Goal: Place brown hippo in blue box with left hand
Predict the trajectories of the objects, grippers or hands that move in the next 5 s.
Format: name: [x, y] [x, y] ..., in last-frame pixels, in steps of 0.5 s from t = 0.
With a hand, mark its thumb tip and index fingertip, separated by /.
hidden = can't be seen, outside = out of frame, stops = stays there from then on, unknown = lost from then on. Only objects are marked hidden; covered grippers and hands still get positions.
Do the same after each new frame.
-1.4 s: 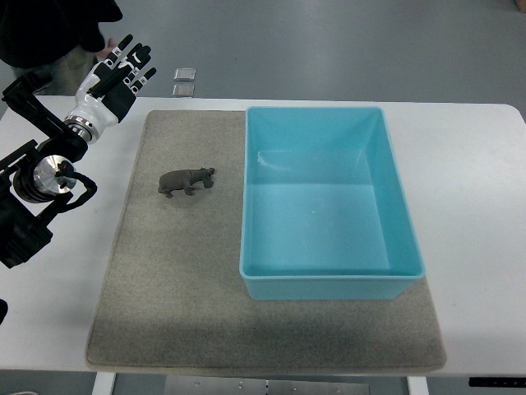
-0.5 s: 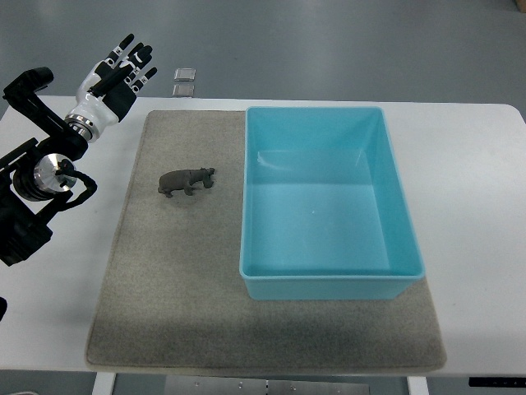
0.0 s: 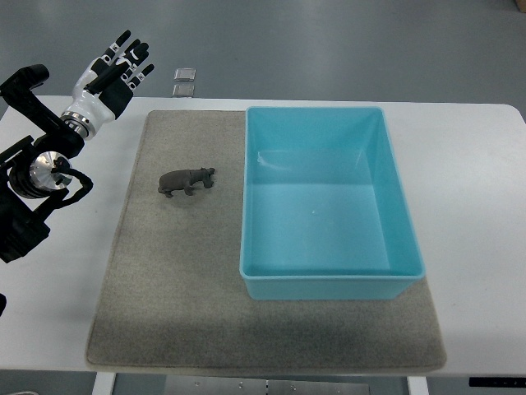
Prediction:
black and white robot hand: [146, 45]/[129, 32] [157, 52]/[141, 35] [168, 59]/[153, 39] [174, 66]/[161, 41] [159, 74]/[151, 37] [148, 91]/[146, 43] [153, 131]/[159, 80] [158, 160]/[173, 110] [163, 170]/[179, 124] [169, 178]/[185, 136] [176, 187]/[191, 147]

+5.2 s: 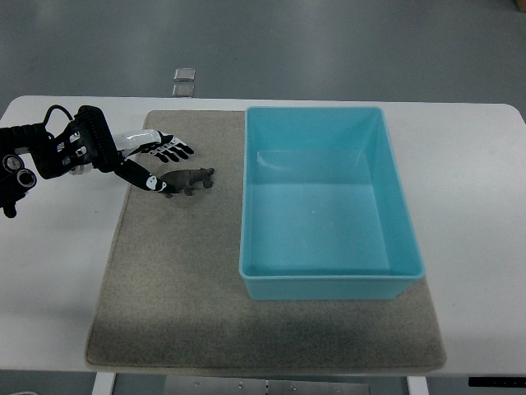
brown toy hippo: [186, 181] [186, 181] [186, 180] [188, 178] [189, 173] [181, 138] [210, 98] [275, 107] [323, 153] [335, 187] [332, 208]
black and white robot hand: [178, 190]/[193, 152] [180, 191]/[194, 157] [181, 190]/[194, 161] [181, 187]/[193, 164] [182, 181]/[193, 162] [175, 145]/[186, 127] [202, 107]/[214, 87] [266, 116]/[280, 95] [313, 160]/[330, 141] [325, 193]/[343, 176] [323, 214]/[341, 199]

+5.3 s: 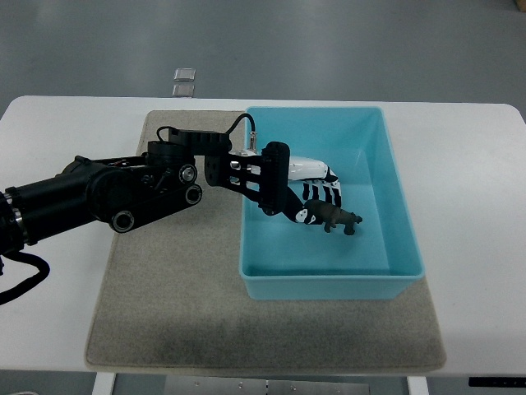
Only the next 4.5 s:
black and white robot hand: [322, 220]/[340, 207] [319, 220]/[340, 204] [315, 225]/[353, 177] [315, 162]/[344, 93] [274, 72]/[273, 14] [204, 28]/[190, 0] [145, 4]/[124, 0] [125, 8]/[98, 1] [154, 48]/[127, 28] [155, 50]/[129, 33]

